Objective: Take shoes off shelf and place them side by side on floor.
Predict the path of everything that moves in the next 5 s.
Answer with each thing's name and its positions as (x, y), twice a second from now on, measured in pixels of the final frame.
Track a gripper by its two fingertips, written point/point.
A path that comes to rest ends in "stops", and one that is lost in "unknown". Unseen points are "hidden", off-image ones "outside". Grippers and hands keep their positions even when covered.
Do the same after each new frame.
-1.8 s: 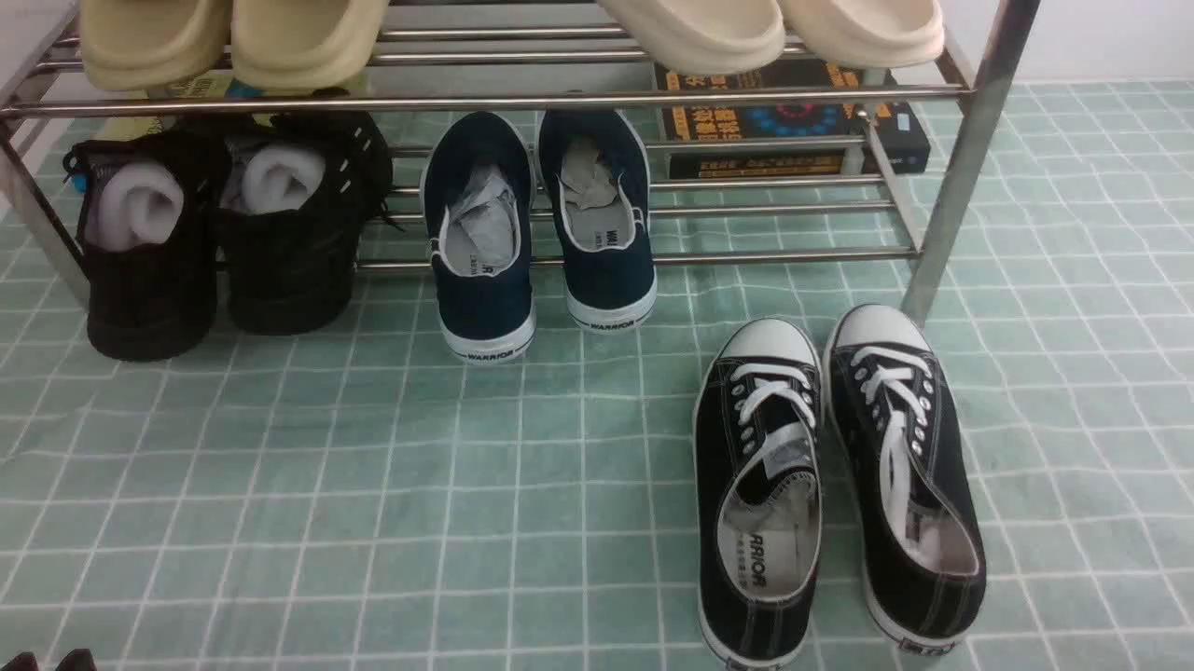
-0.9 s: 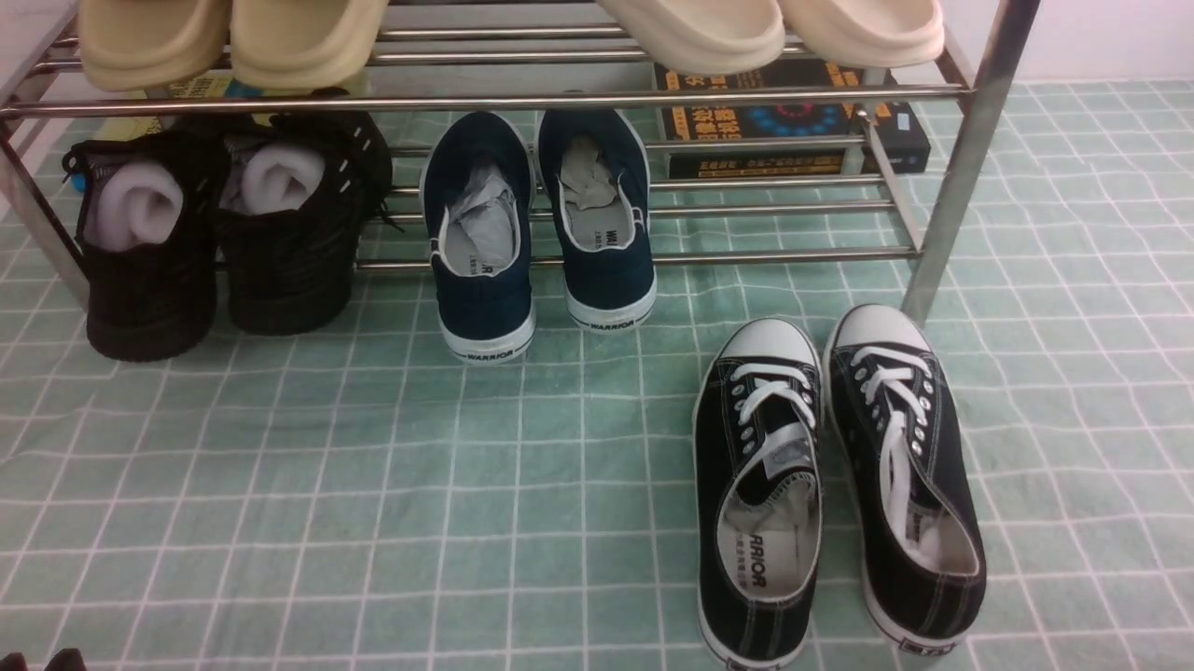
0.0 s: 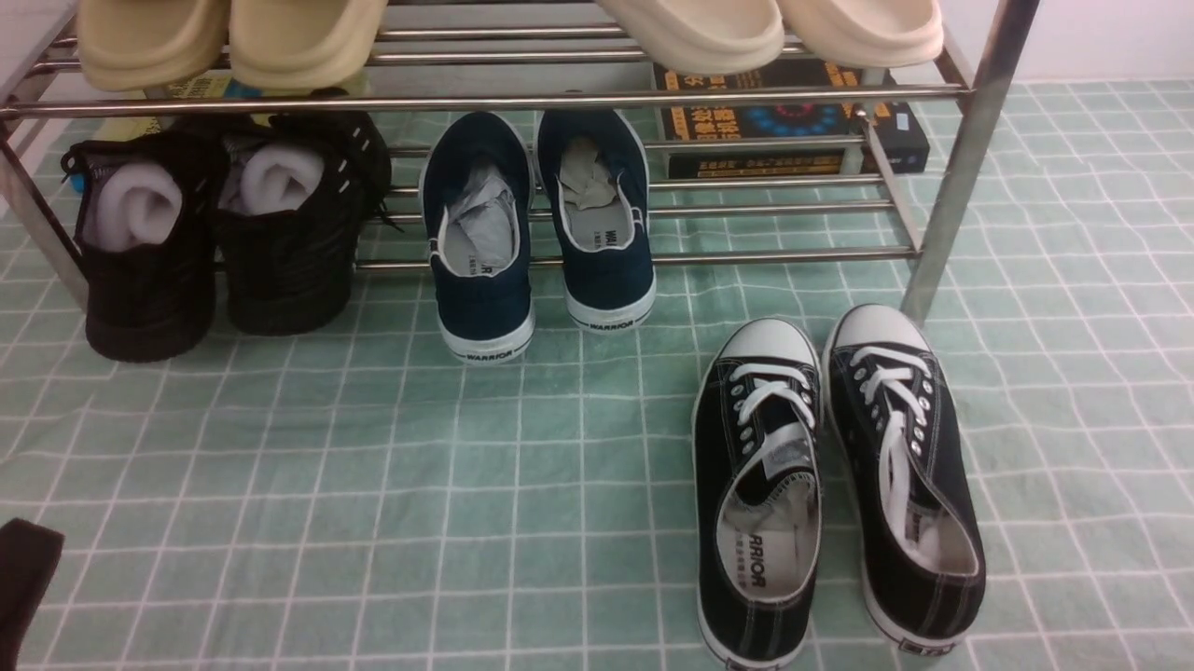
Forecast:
black knit sneaker: (149, 242) (149, 242) (149, 242) (149, 242) (148, 243) (123, 242) (71, 303) (67, 437) (68, 462) (92, 498) (104, 522)
robot's left gripper: (20, 550)/(21, 547) (18, 373)/(19, 373) outside (30, 232)/(81, 203) (74, 271)/(112, 248) (54, 241)/(57, 239) outside outside outside outside outside

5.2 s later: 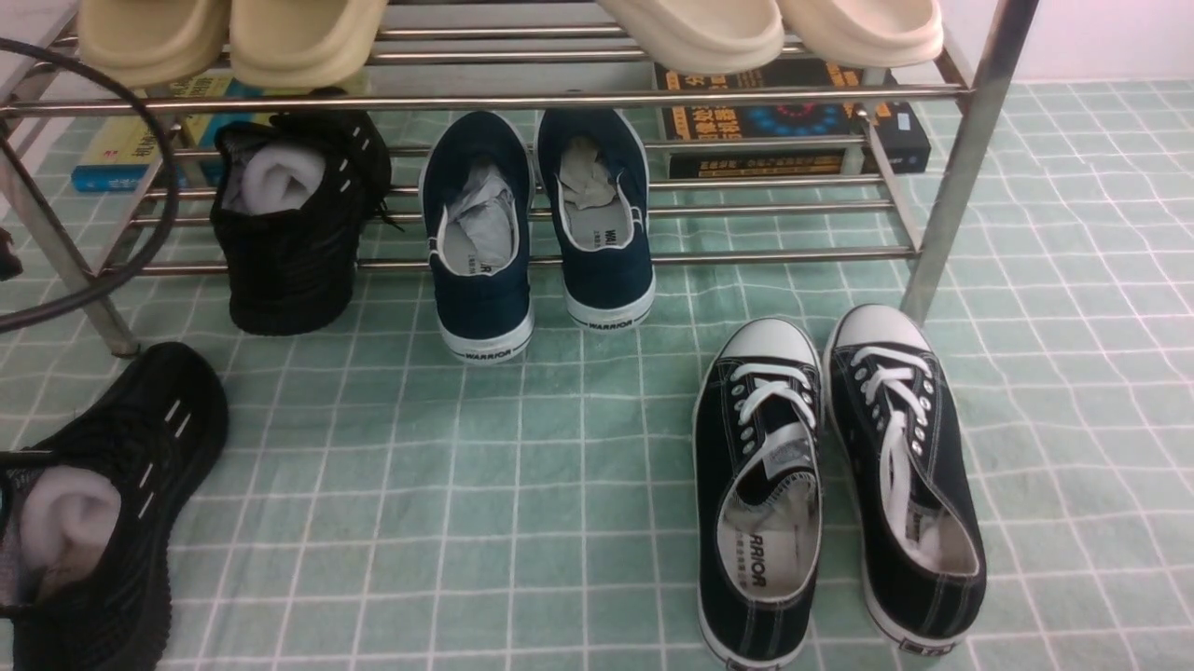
black knit sneaker: (298, 218) (298, 218) (298, 218) (298, 218) (288, 222) (236, 243) (184, 264) (193, 397) (219, 464) (246, 485) (259, 498)
robot's left gripper: outside (28, 343)/(91, 307) (114, 244)/(183, 205) (181, 217)/(245, 186) (197, 238)/(259, 207) (250, 259)/(255, 255) (143, 253)/(145, 252) (77, 441)/(80, 439) (144, 487)/(147, 485) (175, 487)/(183, 482) (126, 498)/(172, 479)

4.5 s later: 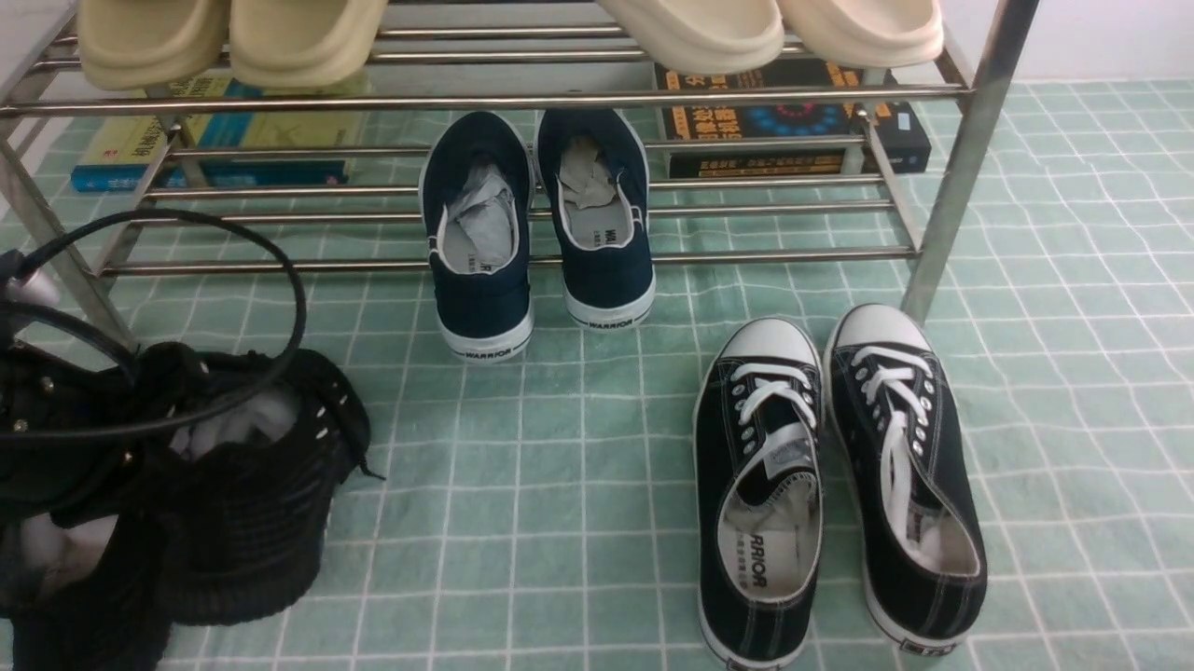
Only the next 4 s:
black knit sneaker: (246, 485) (259, 498) (272, 512) stops
robot's left gripper: (175, 487)/(183, 482) (126, 498)/(172, 479) (144, 567)/(144, 567) (95, 621)/(95, 621) (15, 597)/(18, 597) outside stops

